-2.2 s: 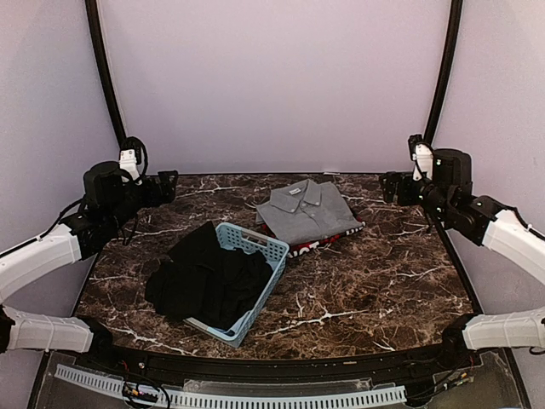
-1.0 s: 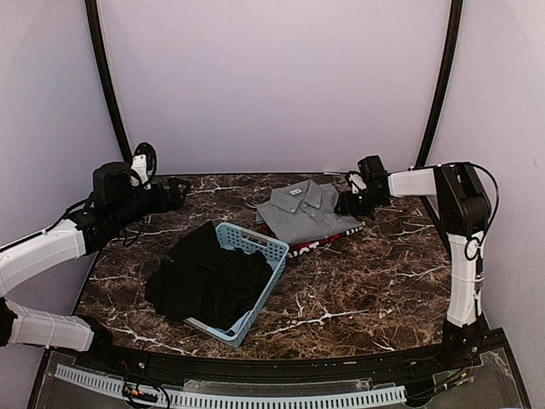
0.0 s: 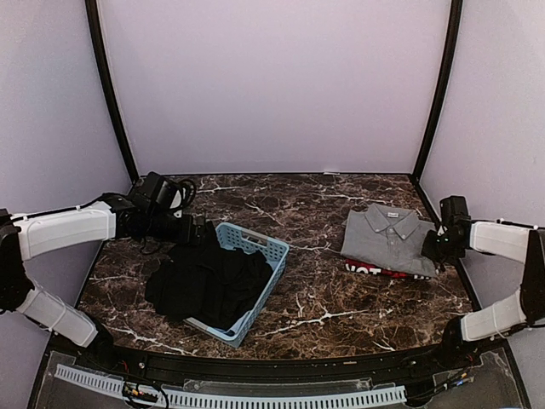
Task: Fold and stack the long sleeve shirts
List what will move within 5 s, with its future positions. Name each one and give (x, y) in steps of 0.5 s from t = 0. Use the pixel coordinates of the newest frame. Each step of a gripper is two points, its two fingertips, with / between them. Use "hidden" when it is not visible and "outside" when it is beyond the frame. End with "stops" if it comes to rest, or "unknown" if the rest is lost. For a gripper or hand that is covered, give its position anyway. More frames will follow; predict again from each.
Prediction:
folded grey collared shirt: (388, 240) (396, 239) (400, 239) stops
folded red plaid shirt with white letters: (388, 255) (396, 253) (402, 252) stops
light blue plastic basket: (232, 280) (232, 280) (224, 275) (193, 255) (164, 241) (153, 235) stops
black long sleeve shirt: (207, 279) (207, 280) (200, 276) (174, 255) (148, 240) (135, 234) (136, 228) (142, 210) (147, 193) (219, 181) (265, 238)
robot's left gripper: (178, 232)/(209, 233) (183, 234)/(214, 236) (207, 234)/(222, 238) (187, 218)/(189, 219) (143, 208)/(145, 208) (123, 197)/(139, 200) (120, 197)/(147, 197) (125, 236)/(135, 237) (159, 139)/(160, 138) (297, 104)/(297, 103) (326, 180)/(327, 179)
robot's right gripper: (430, 253)/(431, 253) (435, 245)/(445, 248) (421, 215)/(440, 221) (410, 206)/(430, 212) (401, 204)/(421, 209) (395, 204)/(418, 210) (386, 206)/(410, 210) (378, 213)/(403, 218) (378, 212)/(403, 217) (376, 209)/(401, 215) (362, 206)/(379, 207)

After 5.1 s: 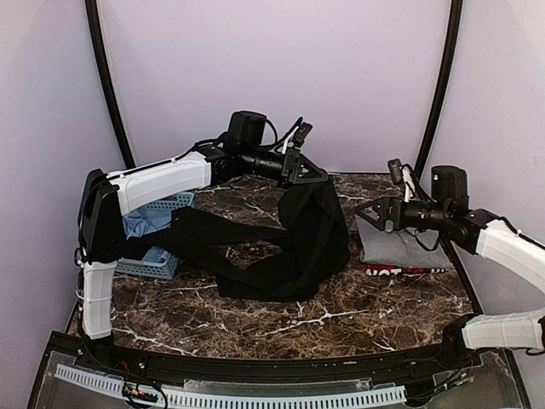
light blue plastic basket: (152, 234) (152, 234) (152, 234) (150, 234) (142, 233) (124, 233) (113, 232) stops
black long sleeve shirt: (272, 247) (294, 225) (317, 202) (348, 184) (366, 177) (353, 187) (311, 195) (251, 222) (243, 260) (243, 264) (243, 264)
light blue shirt: (141, 232) (141, 232) (141, 232) (139, 232) (132, 233) (115, 231) (104, 229) stops
robot's left gripper: (326, 180)/(327, 180) (327, 181)/(327, 180) (274, 169)/(287, 167) (196, 211)/(219, 213) (179, 224)/(199, 229) (157, 232)/(177, 237) (148, 223)/(170, 224) (145, 181)/(168, 175) (153, 193)/(176, 188) (169, 197)/(193, 195) (180, 203)/(204, 202)
robot's right gripper: (356, 210)/(372, 208) (327, 221)/(333, 216) (383, 140)/(384, 140) (407, 122)/(407, 122) (423, 94)/(423, 94) (391, 109)/(392, 109) (318, 124)/(318, 124) (272, 133)/(273, 133) (293, 191)/(315, 190) (359, 233)/(389, 233) (381, 246)/(410, 251)

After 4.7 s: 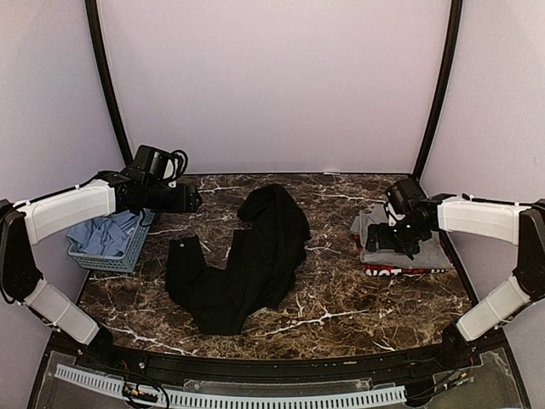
folded grey collared shirt: (400, 239) (409, 238) (414, 229) (416, 225) stops
folded red plaid shirt with white letters: (402, 252) (407, 253) (412, 243) (415, 239) stops
black long sleeve shirt: (243, 264) (243, 264) (243, 264) (243, 264) (243, 264) (251, 241) (267, 208) (278, 215) (265, 229) stops
robot's left gripper: (177, 202)/(201, 201) (180, 203)/(204, 202) (182, 206)/(206, 205) (215, 241)/(235, 244) (218, 272)/(233, 277) (224, 257)/(224, 257) (206, 153)/(207, 153) (227, 183)/(228, 183) (223, 193)/(223, 193) (200, 194)/(226, 191) (217, 221)/(240, 222)
robot's right gripper: (368, 245)/(398, 248) (387, 247)/(417, 252) (396, 232)/(424, 238) (347, 202)/(377, 205) (274, 241)/(298, 237) (299, 217)/(299, 217) (342, 136)/(342, 136) (338, 172)/(338, 172) (314, 198)/(333, 200) (318, 220)/(342, 216) (319, 246)/(339, 236)

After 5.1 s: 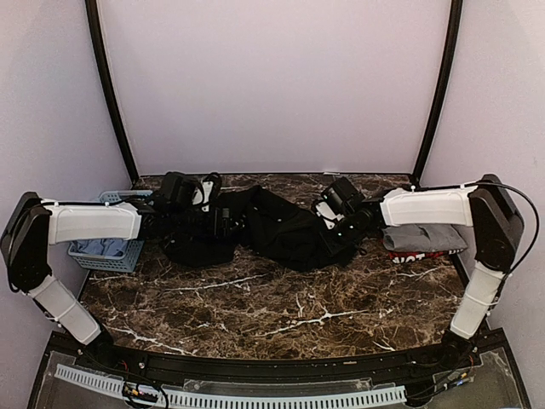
black long sleeve shirt: (262, 231) (282, 229) (288, 234) (288, 240) (288, 244) (289, 245) (288, 246) (283, 244) (270, 235) (259, 230) (257, 230)
robot's left gripper: (220, 224)/(242, 225) (237, 243)/(257, 248) (267, 227)/(288, 235) (266, 223)/(290, 232) (274, 236)/(291, 244) (287, 232)/(302, 239) (295, 229)/(295, 229) (264, 161)/(265, 162) (234, 149)/(235, 150) (228, 137)/(229, 137) (231, 140)/(232, 140)
robot's right gripper: (322, 247)/(334, 241) (320, 214)/(320, 214) (314, 177)/(314, 177) (317, 194)/(317, 194) (315, 196)/(315, 196) (314, 199)/(314, 199) (325, 198)/(328, 198) (338, 192)/(345, 191) (334, 229)/(354, 224) (325, 274)/(350, 261) (335, 286)/(358, 274)

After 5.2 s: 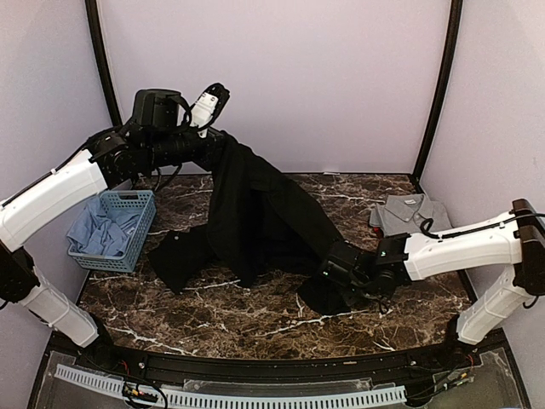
black long sleeve shirt: (255, 230) (255, 230) (261, 223) (264, 220) (282, 184) (269, 161) (263, 156) (275, 168) (288, 166) (263, 145) (241, 170)
robot's left gripper: (231, 140)/(231, 140) (227, 139)/(228, 140) (201, 139)/(202, 140) (197, 140)/(198, 140) (181, 105)/(181, 105) (125, 43)/(125, 43) (82, 34)/(82, 34) (82, 31)/(82, 31) (171, 59)/(171, 59) (126, 60)/(127, 60) (54, 50)/(54, 50)
robot's right gripper: (345, 286)/(362, 277) (354, 279)/(356, 277) (372, 230)/(372, 230) (379, 215)/(379, 215) (407, 109)/(407, 109) (415, 90)/(415, 90) (435, 80)/(435, 80) (440, 69)/(440, 70) (402, 67)/(402, 67) (391, 97)/(391, 97) (441, 84)/(441, 84)

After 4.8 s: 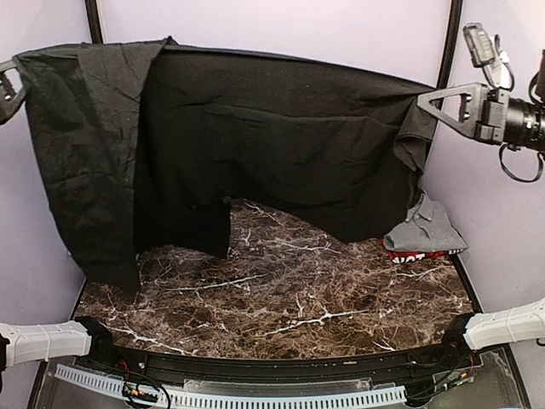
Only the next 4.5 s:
black long sleeve shirt: (221, 148) (265, 196) (277, 228) (274, 253) (269, 250) (263, 247) (262, 247) (263, 247) stops
robot's left gripper: (51, 53)/(51, 53) (111, 35)/(111, 34) (183, 124)/(183, 124) (190, 181)/(191, 181) (189, 166)/(190, 166) (184, 162)/(196, 162) (172, 169)/(192, 167) (167, 196)/(189, 190) (164, 214)/(185, 211) (173, 231)/(181, 230)
robot's right gripper: (418, 99)/(418, 99) (423, 85)/(423, 85) (371, 148)/(371, 148) (346, 195)/(346, 195) (343, 179)/(349, 176) (358, 178)/(370, 172) (322, 212)/(334, 208) (335, 228)/(347, 225) (350, 229)/(362, 227) (351, 230)/(362, 228)

